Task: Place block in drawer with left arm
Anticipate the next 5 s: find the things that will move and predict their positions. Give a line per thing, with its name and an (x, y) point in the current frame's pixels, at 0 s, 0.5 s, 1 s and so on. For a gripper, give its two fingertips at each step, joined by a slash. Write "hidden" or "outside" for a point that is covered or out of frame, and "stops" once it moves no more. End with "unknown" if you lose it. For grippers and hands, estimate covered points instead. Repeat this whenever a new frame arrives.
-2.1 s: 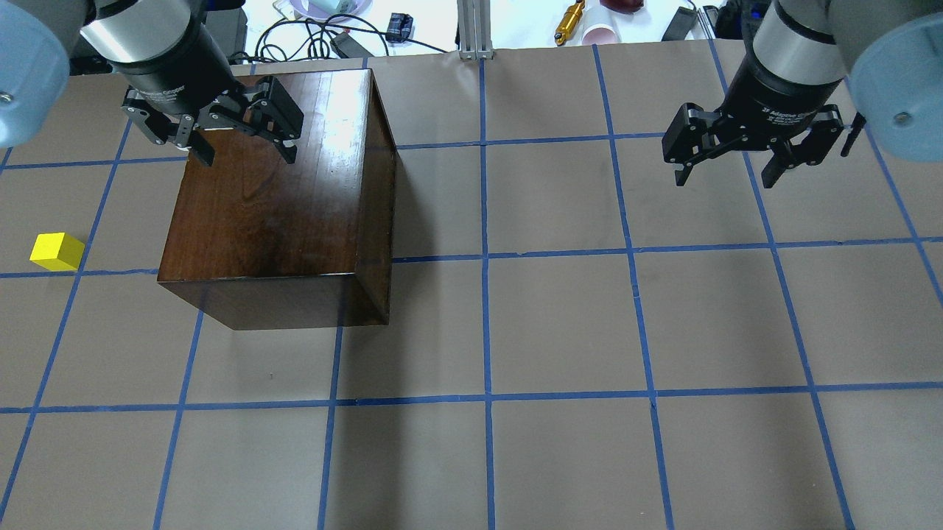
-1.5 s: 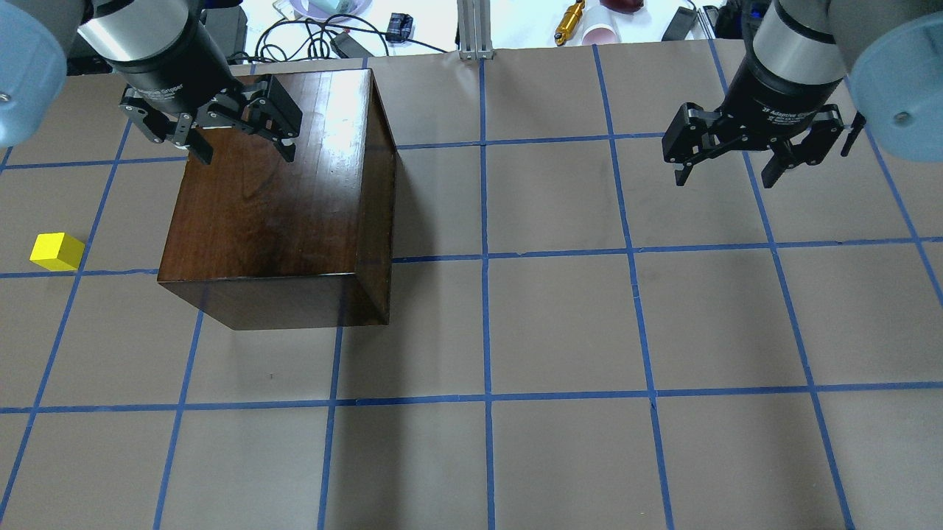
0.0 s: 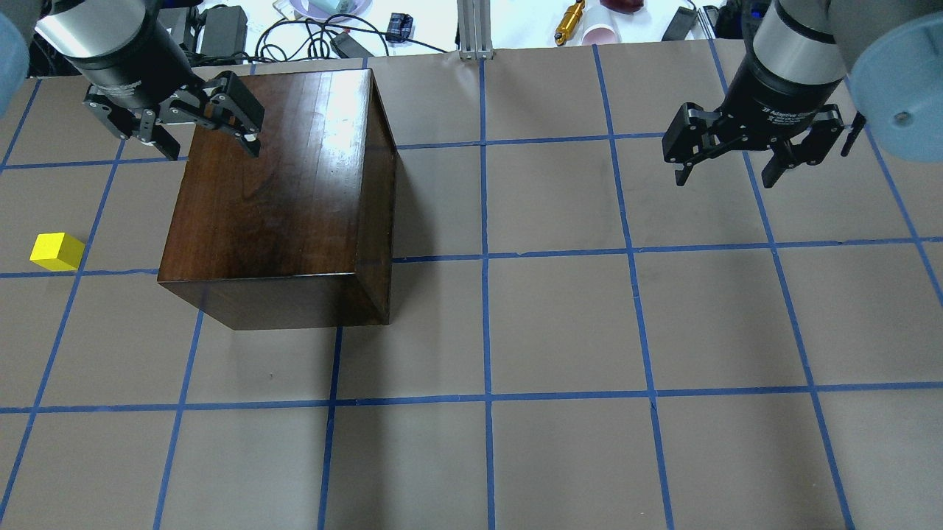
robot's left gripper: (175, 154)/(250, 151) (113, 160)/(183, 156) (71, 182)/(134, 178) (78, 202)/(134, 195) (111, 217)/(159, 205) (136, 221)/(177, 209) (146, 223)/(184, 211) (161, 218)/(196, 205) (161, 216)/(196, 204) (163, 217)/(198, 205) (159, 224)/(196, 210)

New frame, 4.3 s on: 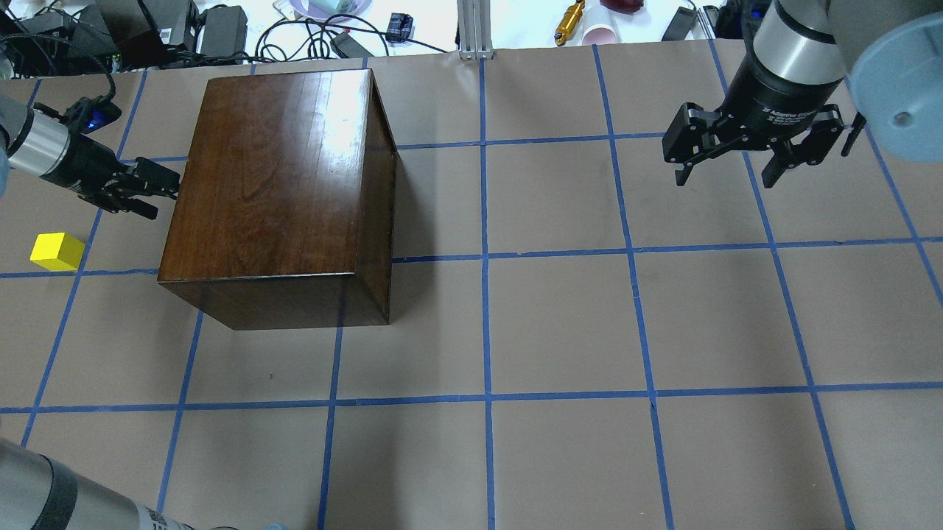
wooden drawer: hidden hidden hidden (212, 196) (200, 197) (190, 199) (182, 200) (169, 201) (153, 203) stops
robot's left gripper: (162, 216)/(197, 204) (160, 222)/(198, 209) (151, 226)/(191, 213) (138, 226)/(179, 215) (123, 231)/(166, 221) (104, 230)/(148, 220) (100, 229)/(144, 220) (87, 231)/(131, 222) (70, 233)/(115, 224) (54, 228)/(102, 219) (20, 221)/(71, 215)

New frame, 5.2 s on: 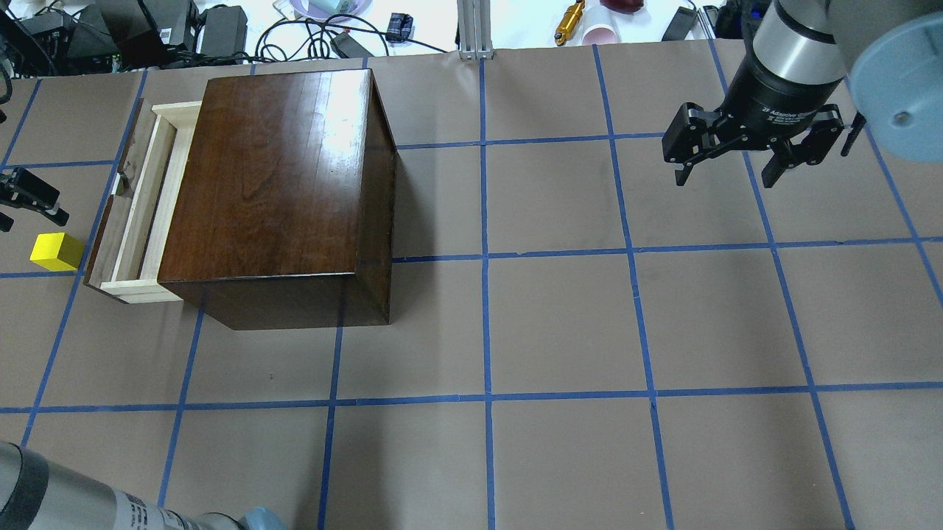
yellow block: (57, 252) (57, 252) (57, 252) (57, 252) (57, 252) (57, 252) (57, 252) (56, 252) (52, 250) (34, 240) (7, 220)
robot's left gripper: (13, 228)/(63, 223) outside/(43, 240) (14, 246)/(58, 246) (29, 253)/(72, 253) (36, 256)/(78, 256) (38, 256)/(80, 257) (45, 258)/(78, 258) (51, 259)/(75, 259) (51, 259)/(75, 259) (28, 246)/(54, 246) outside/(17, 226)

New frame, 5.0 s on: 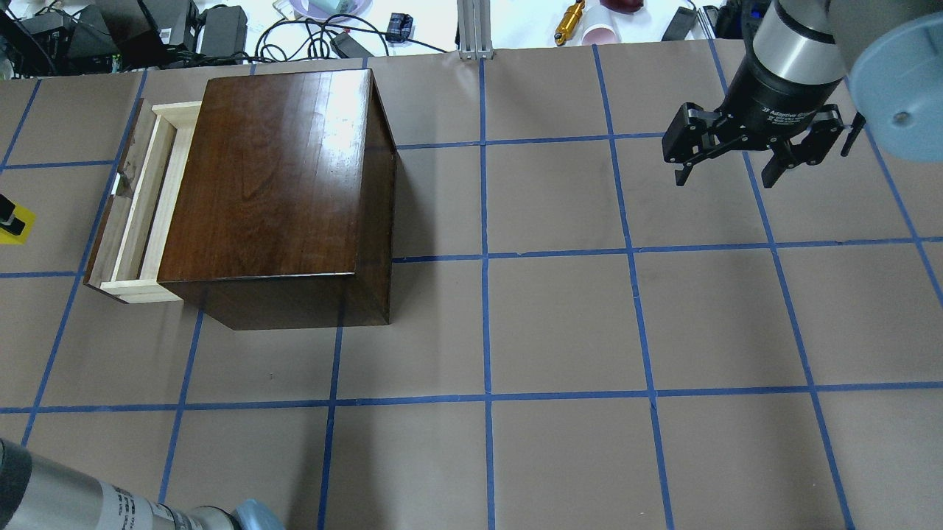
yellow block: (7, 222) (6, 202) (30, 188) (70, 176) (111, 176) (135, 193) (152, 201) (157, 205) stops
robot's left gripper: outside/(20, 228) outside/(18, 207) (17, 193)/(49, 195) (62, 178)/(95, 179) (104, 182)/(137, 181) (127, 201)/(159, 198) (152, 209)/(182, 205) (156, 211)/(186, 207) (138, 207)/(189, 199) (131, 207)/(184, 199) (109, 204)/(165, 194)

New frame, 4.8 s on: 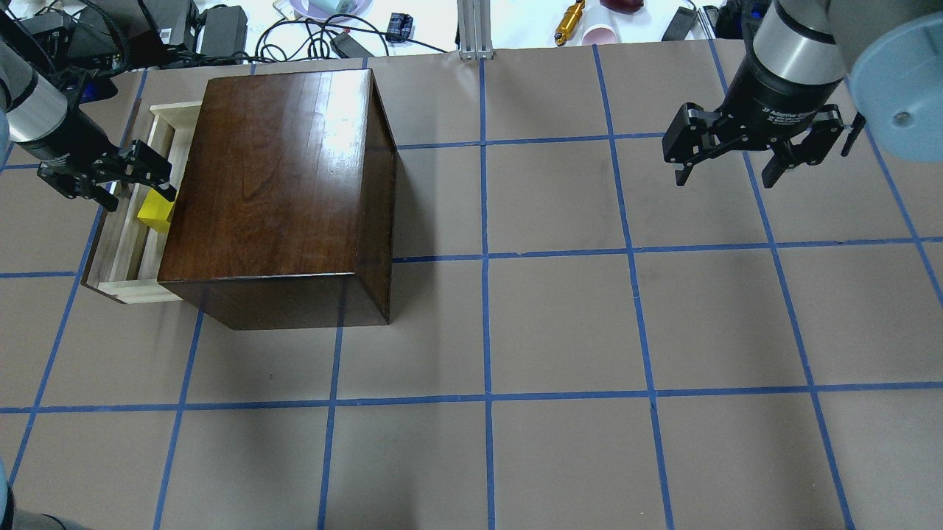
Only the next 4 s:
robot's left gripper: (119, 207)/(173, 198) (80, 190)/(141, 179) (68, 170)/(137, 159) (168, 157)/(242, 144) (207, 135)/(283, 130) (198, 134)/(276, 129) stops

